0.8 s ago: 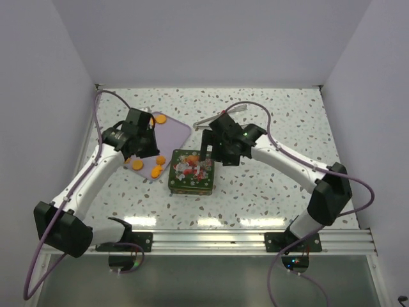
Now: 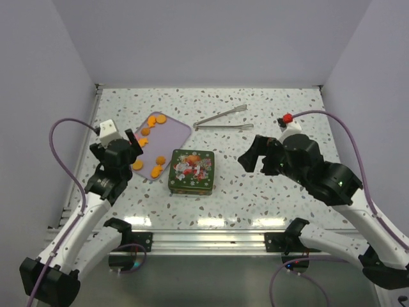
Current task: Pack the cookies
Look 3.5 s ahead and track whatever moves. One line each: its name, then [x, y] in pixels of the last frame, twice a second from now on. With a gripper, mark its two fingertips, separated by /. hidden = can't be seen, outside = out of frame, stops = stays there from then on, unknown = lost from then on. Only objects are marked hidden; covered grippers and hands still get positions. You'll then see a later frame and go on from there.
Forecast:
robot's left gripper: [110, 150]/[132, 141] [104, 172]/[125, 162] [111, 155]/[133, 149] [117, 151]/[139, 148] stops
robot's right gripper: [240, 158]/[262, 159] [255, 160]/[279, 161] [253, 163]/[274, 162] [241, 163]/[264, 159] [257, 153]/[280, 152] [273, 160]/[295, 162] [271, 148]/[292, 150] [265, 143]/[285, 143]

